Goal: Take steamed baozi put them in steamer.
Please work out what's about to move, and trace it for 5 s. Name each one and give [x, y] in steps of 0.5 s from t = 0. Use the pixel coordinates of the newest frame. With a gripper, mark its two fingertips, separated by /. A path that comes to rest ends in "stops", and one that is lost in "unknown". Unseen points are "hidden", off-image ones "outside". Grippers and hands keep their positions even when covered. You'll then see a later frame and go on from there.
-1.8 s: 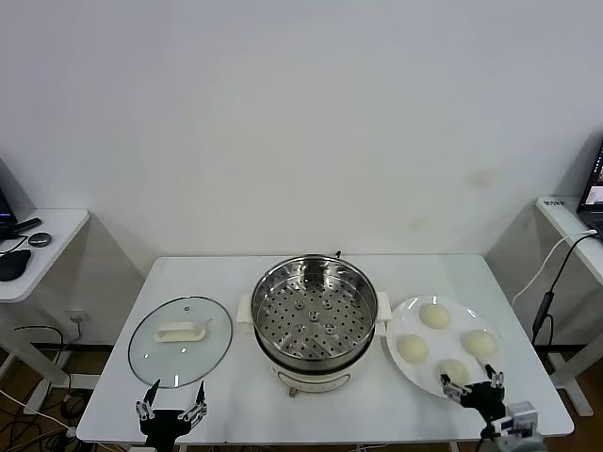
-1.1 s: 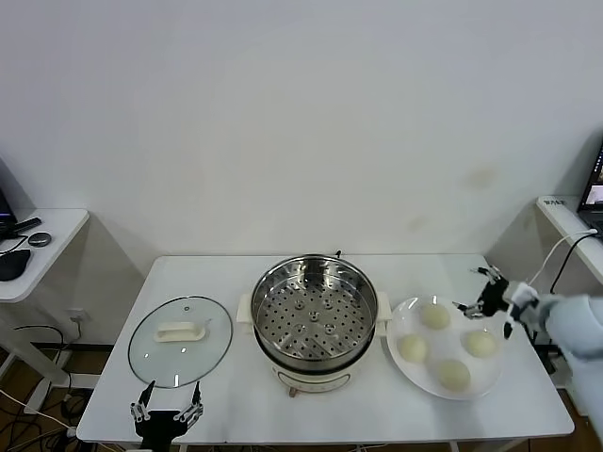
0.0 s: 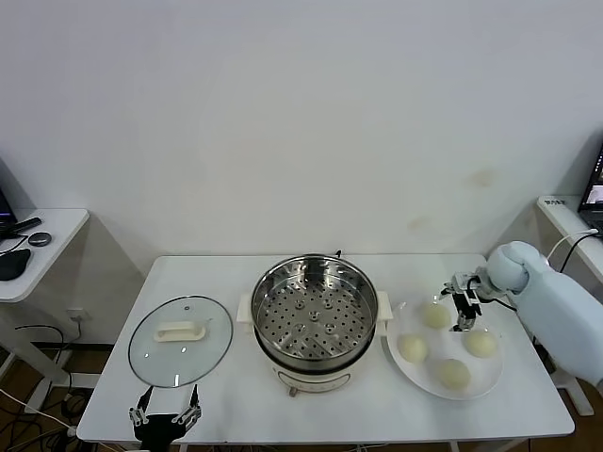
white baozi: [435, 315] [435, 315] [434, 312] [428, 295] [393, 265] [334, 239] [314, 256] [310, 270] [307, 279] stops
robot's left gripper: [152, 386]/[195, 385] [154, 388]/[197, 387] [155, 389]/[198, 388] [156, 388]/[199, 387] [154, 379]/[197, 377] [152, 376]/[196, 374] [151, 379]/[195, 375] [150, 380]/[194, 375] [151, 381]/[195, 376] [152, 380]/[195, 375] [154, 375]/[197, 371]
robot's right gripper: [439, 299]/[448, 330] [434, 301]/[442, 331] [433, 303]/[440, 332] [434, 300]/[438, 319] [387, 247]/[393, 267] [312, 230]/[332, 246] [303, 255]/[327, 260] [299, 271]/[323, 274] [294, 281]/[320, 285] [288, 273]/[322, 282] [319, 226]/[349, 250]

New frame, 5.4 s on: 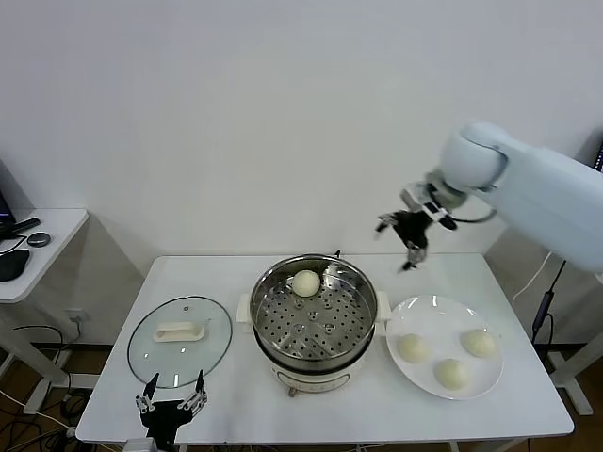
white baozi: [413, 347] [413, 347] [413, 347] [413, 347] [413, 347] [413, 346] [410, 336] [392, 283] [339, 276] [291, 294] [275, 310]
robot's left gripper: [157, 373]/[200, 370] [159, 373]/[202, 370] [159, 375]/[202, 372] [159, 375]/[201, 372] [160, 376]/[202, 373] [162, 375]/[204, 372] [165, 369]/[206, 367] [166, 359]/[208, 357] [166, 350]/[208, 347] [165, 347]/[207, 343] [165, 346]/[206, 341]
robot's right gripper: [380, 245]/[400, 278] [409, 291]/[424, 325] [413, 322]/[424, 354] [411, 330]/[420, 361] [408, 332]/[415, 363] [408, 334]/[415, 364] [413, 328]/[417, 349] [396, 271]/[401, 293] [335, 265]/[340, 288] [285, 288]/[289, 310] [273, 308]/[277, 330]

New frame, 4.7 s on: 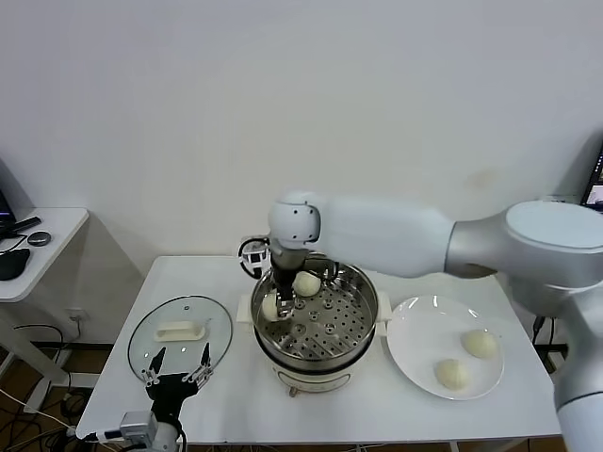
white baozi: [453, 374] [453, 374] [453, 374] [453, 374] [453, 374] [453, 374] [453, 374] [453, 374] [452, 373] [452, 364] [408, 297]
robot's left gripper: [164, 347]/[206, 343] [166, 346]/[207, 342] [166, 353]/[208, 348] [165, 363]/[207, 358] [165, 375]/[207, 371] [166, 377]/[207, 373] [165, 379]/[207, 375] [167, 379]/[208, 375] [167, 378]/[208, 374] [168, 377]/[209, 373] [166, 370]/[207, 366]
robot's right gripper: [275, 299]/[279, 321] [272, 304]/[277, 332] [296, 256]/[303, 290] [396, 251]/[406, 288] [438, 314]/[452, 349] [447, 337]/[461, 371] [443, 349]/[459, 382] [444, 357]/[461, 390] [444, 361]/[458, 388] [448, 359]/[456, 376] [421, 286]/[429, 303]

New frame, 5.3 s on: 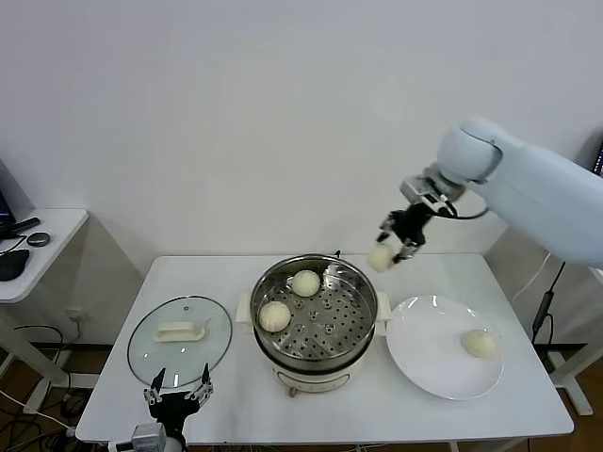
white baozi: [382, 257] [340, 287] [321, 319] [312, 339] [309, 344] stops
robot's left gripper: [164, 368]/[205, 364] [165, 364]/[207, 359] [166, 364]/[207, 358] [167, 363]/[208, 358] [168, 365]/[209, 359] [166, 364]/[207, 360] [160, 368]/[202, 363] [156, 376]/[199, 371] stops
robot's right gripper: [378, 252]/[389, 269] [331, 285]/[352, 293] [308, 324]/[329, 323] [298, 345]/[320, 341] [290, 342]/[329, 338] [336, 260]/[369, 285] [436, 265]/[452, 300] [469, 301]/[480, 333] [464, 318]/[476, 349] [470, 325]/[483, 356] [473, 329]/[485, 359]

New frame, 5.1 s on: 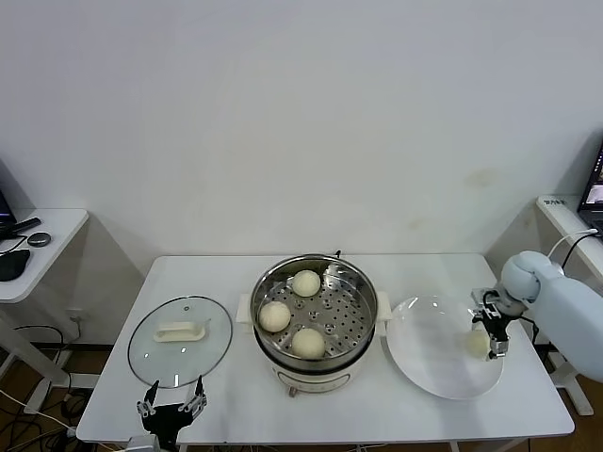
white baozi: [481, 343] [480, 343] [470, 323] [405, 293] [352, 272] [348, 284] [344, 296] [342, 303] stops
robot's left gripper: [158, 380]/[199, 375] [158, 380]/[200, 375] [157, 373]/[199, 368] [155, 360]/[198, 355] [157, 354]/[200, 349] [156, 349]/[199, 344] [159, 348]/[202, 343] [159, 349]/[202, 343] [148, 352]/[193, 346] [133, 334]/[181, 329] [120, 317]/[168, 322]
robot's right gripper: [473, 329]/[485, 360] [473, 332]/[484, 358] [468, 322]/[473, 336] [403, 262]/[407, 276] [348, 270]/[352, 284] [337, 290]/[340, 304] [339, 292]/[344, 314] [341, 264]/[345, 297] [352, 172]/[340, 207] [427, 145]/[393, 165] [479, 241]/[444, 240]

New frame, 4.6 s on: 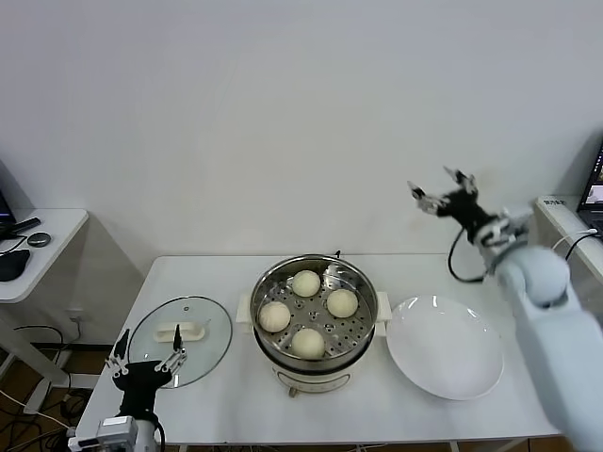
glass lid with cream handle: [180, 342] [180, 342] [180, 342] [180, 342] [180, 340] [181, 338] [181, 337] [180, 336] [180, 335] [173, 334] [160, 329]
robot's left gripper: [129, 331]/[178, 326] [122, 313]/[167, 322] [165, 316]/[175, 337] [162, 315]/[169, 337] [159, 310]/[167, 332] [163, 306]/[169, 328] [167, 301]/[172, 323] [167, 294]/[172, 316] [165, 298]/[170, 315] [162, 304]/[164, 308] [149, 302]/[150, 305]
robot's right gripper: [444, 159]/[409, 173] [482, 255]/[447, 252] [492, 294]/[456, 288] [493, 311]/[458, 304] [494, 318]/[458, 310] [495, 322]/[459, 314] [493, 324]/[458, 316] [492, 327]/[457, 318] [490, 329]/[455, 320] [487, 329]/[452, 321] [485, 326]/[451, 318]

